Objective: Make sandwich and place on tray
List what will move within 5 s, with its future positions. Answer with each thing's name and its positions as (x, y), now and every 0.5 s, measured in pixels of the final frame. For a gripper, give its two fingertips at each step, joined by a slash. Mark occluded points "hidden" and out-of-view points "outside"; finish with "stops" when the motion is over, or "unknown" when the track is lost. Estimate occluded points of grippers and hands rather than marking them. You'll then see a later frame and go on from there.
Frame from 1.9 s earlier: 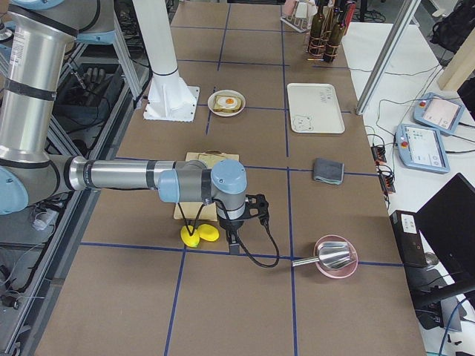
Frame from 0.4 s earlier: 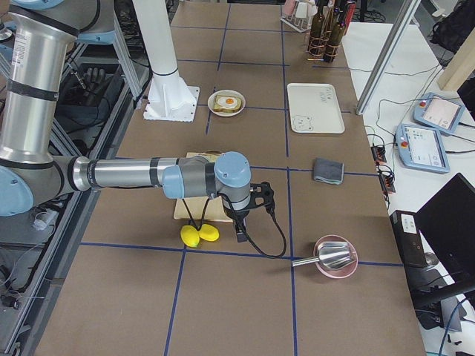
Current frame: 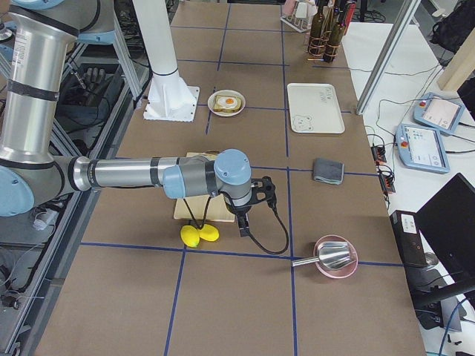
robot's left gripper: outside outside outside/(260, 0) stops
robot's right gripper: (239, 208)/(243, 233) (243, 193)/(247, 217) (245, 178)/(248, 201) (240, 163)/(242, 182) (225, 164)/(226, 182) (216, 165)/(216, 177) (213, 167)/(212, 177) (212, 169)/(212, 178) (213, 170)/(213, 178) (213, 173)/(213, 175) (211, 167)/(211, 168)

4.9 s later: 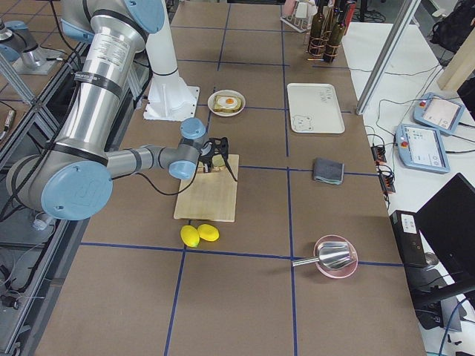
plain bread slice: (212, 162) (216, 149) (220, 136) (224, 121) (227, 105) (228, 98) stops
robot's right gripper: (211, 167)/(211, 169) (211, 159)/(211, 160) (216, 142)/(216, 143) (226, 127)/(226, 128) (227, 108)/(227, 109) (228, 99)/(228, 100) (228, 101)/(228, 102) (228, 102)/(228, 103) (228, 99)/(228, 107) (237, 100)/(238, 115) (252, 121)/(256, 135)

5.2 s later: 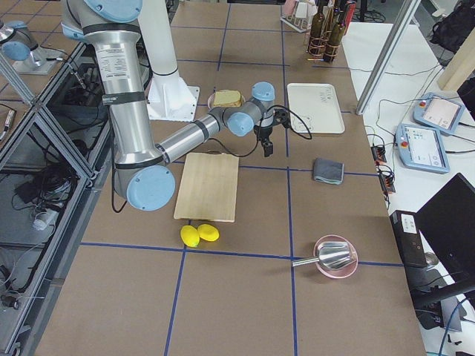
plain bread slice: (227, 98) (227, 98) (227, 98) (227, 98) (227, 98) (227, 98) (227, 98) (227, 98) (228, 98) (229, 97) (236, 93)
round white plate: (226, 103) (226, 103) (226, 103) (226, 103) (226, 103) (226, 103) (226, 103) (226, 103) (227, 103) (227, 102) (236, 98)
bread slice with fried egg: (226, 103) (226, 103) (226, 103) (226, 103) (226, 103) (226, 103) (226, 103) (226, 103) (227, 103) (228, 102) (236, 98)
robot's left gripper: outside (270, 7)/(264, 11) (262, 23)/(259, 27) (251, 48)/(251, 51) (237, 68)/(239, 71) (232, 83)/(234, 86) (226, 89)/(227, 92) (225, 92)/(226, 94) (226, 93)/(226, 95) (226, 94)/(226, 94) (229, 90)/(229, 90)
robot's right gripper: (257, 135)/(263, 149) (258, 174)/(268, 191) (240, 209)/(245, 232) (232, 216)/(234, 240) (222, 222)/(224, 247) stops

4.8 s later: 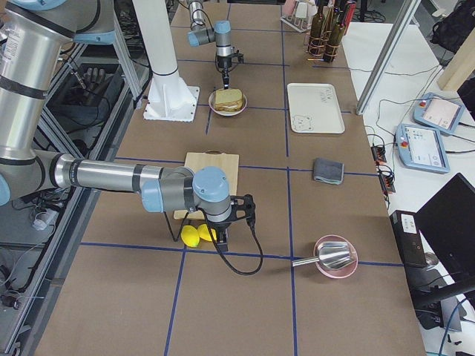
plain bread slice: (229, 96) (248, 88) (267, 81) (288, 89) (306, 96) (310, 99) stops
round white plate: (228, 102) (249, 93) (270, 86) (291, 93) (310, 99) (313, 103) stops
bread slice with fried egg: (228, 102) (249, 93) (270, 87) (291, 94) (309, 100) (312, 103) stops
robot's left gripper: (226, 92)/(226, 93) (239, 84)/(239, 84) (264, 78)/(264, 78) (289, 84)/(289, 84) (306, 89)/(306, 89) (308, 92)/(308, 92) (308, 91)/(310, 94) (311, 83)/(313, 88) (303, 68)/(303, 73) (294, 43)/(291, 49) (288, 22)/(283, 28)
robot's right gripper: (222, 221)/(224, 246) (223, 221)/(225, 246) (223, 221)/(225, 247) (223, 222)/(225, 247) (223, 222)/(225, 247) (224, 222)/(225, 247) (224, 221)/(226, 247) (224, 221)/(226, 247) (224, 222)/(226, 248) (227, 225)/(229, 251) (231, 225)/(233, 251)

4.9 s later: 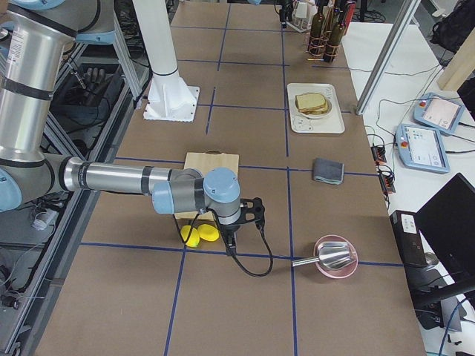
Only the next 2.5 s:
robot's left gripper: (289, 24)/(284, 31) (279, 7)/(274, 13) (264, 4)/(260, 9) (259, 4)/(255, 9) (257, 1)/(253, 6) outside

